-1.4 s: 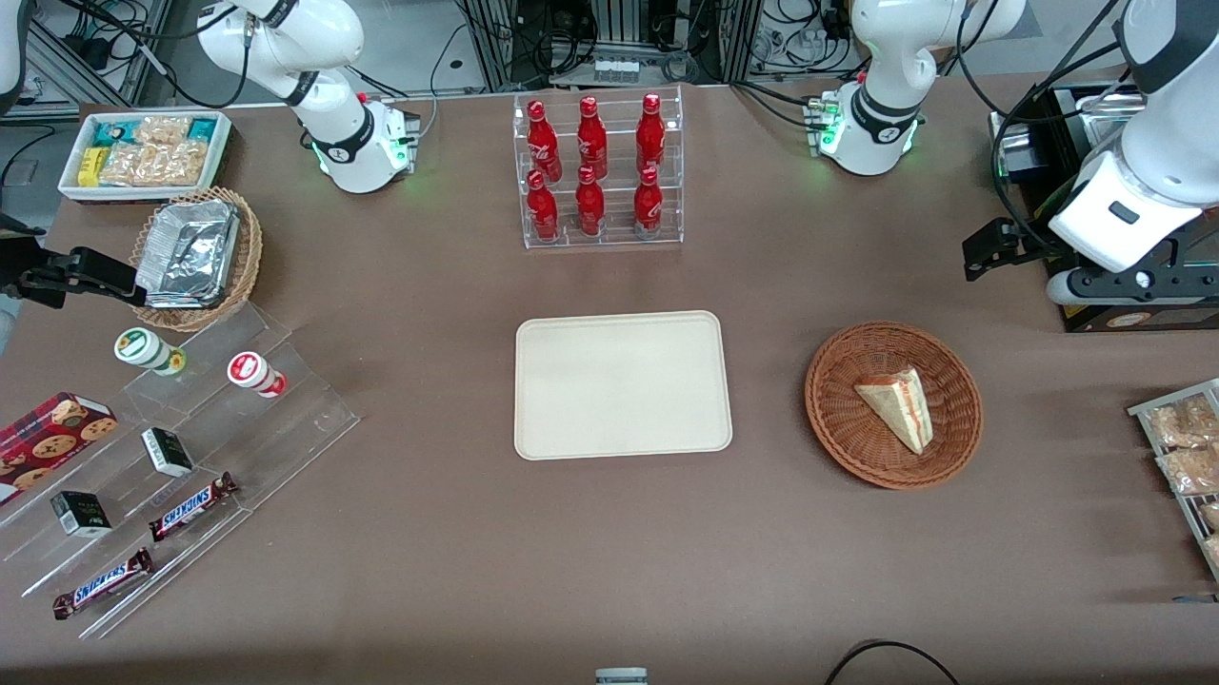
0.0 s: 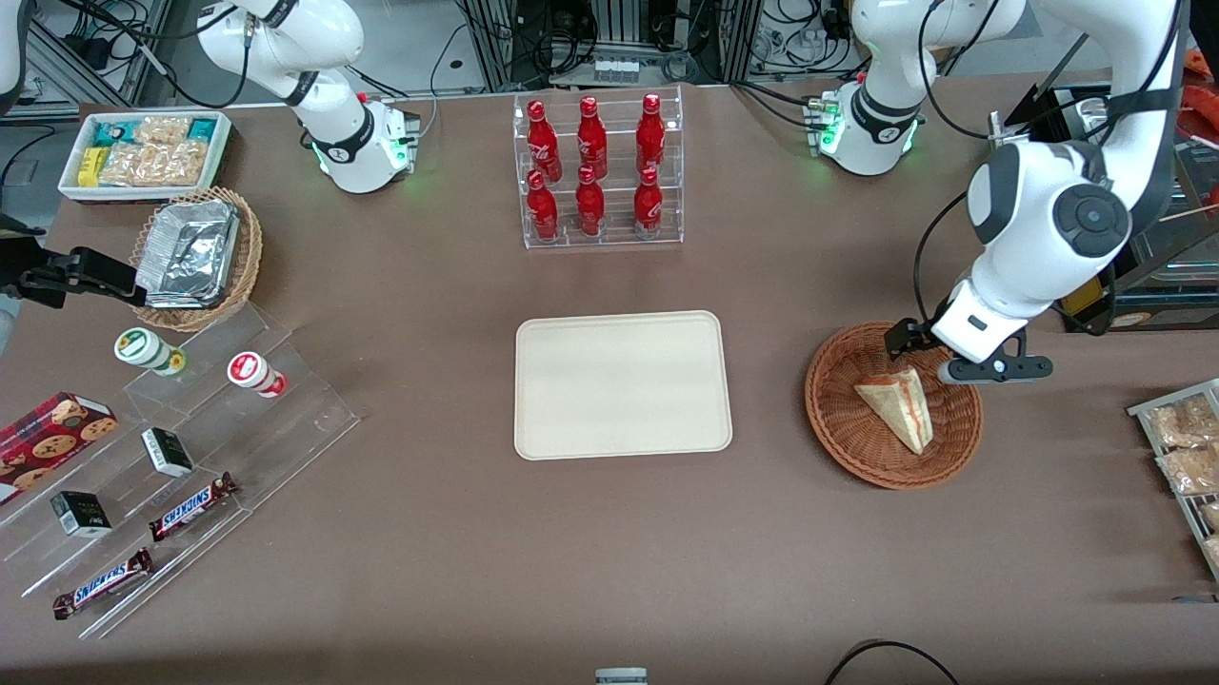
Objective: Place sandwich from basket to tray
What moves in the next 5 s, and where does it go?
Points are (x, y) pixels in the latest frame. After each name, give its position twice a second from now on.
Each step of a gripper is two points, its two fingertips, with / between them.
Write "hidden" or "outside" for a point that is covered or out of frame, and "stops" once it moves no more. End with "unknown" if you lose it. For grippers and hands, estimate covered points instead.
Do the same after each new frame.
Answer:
triangular sandwich: (899, 407) (899, 407) (899, 407) (899, 407) (899, 407) (909, 400) (847, 392) (727, 390) (643, 386) (635, 385) (630, 384)
gripper: (896, 356)/(953, 353) (890, 385)/(935, 361) (893, 392)/(929, 360) (888, 404)/(922, 371) (889, 403)/(912, 377) (904, 387)/(915, 376) (856, 378)/(865, 374) (725, 366)/(734, 365) (634, 365)/(641, 363) (626, 365)/(634, 362) (614, 373)/(640, 365)

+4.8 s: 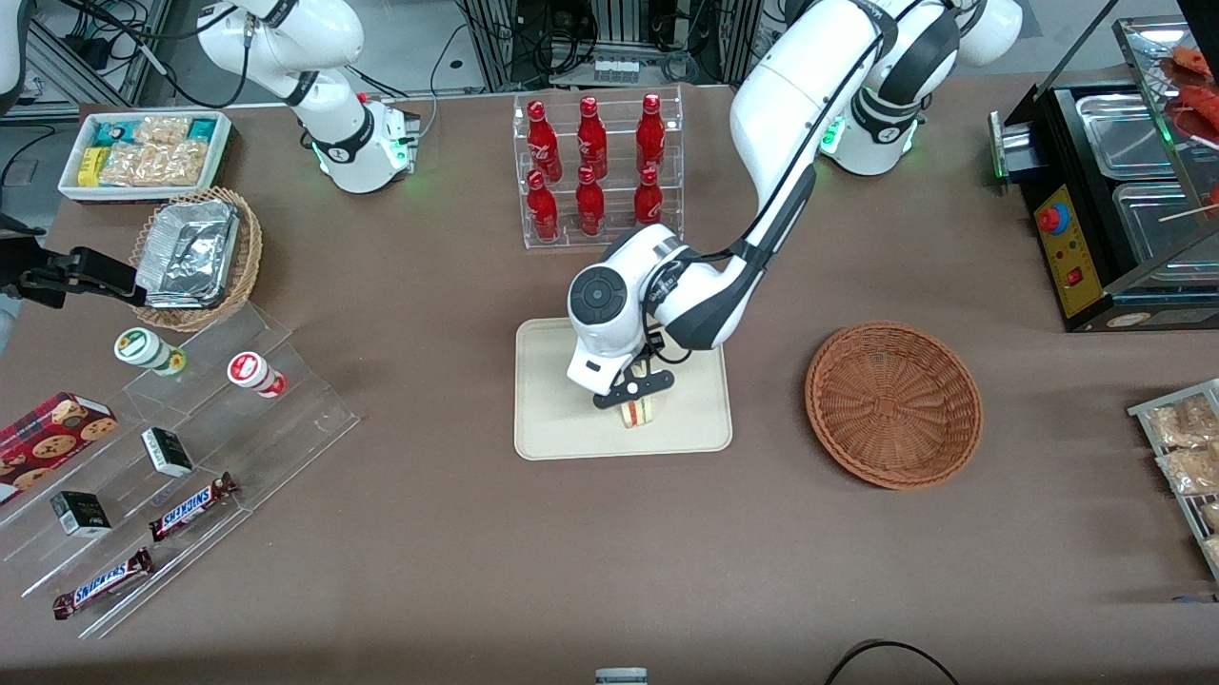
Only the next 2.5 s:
gripper: (623, 369)/(636, 364) (601, 377)/(647, 361) (627, 360)/(686, 345) (787, 366)/(854, 362) (926, 317)/(998, 327) (996, 253)/(1073, 264)

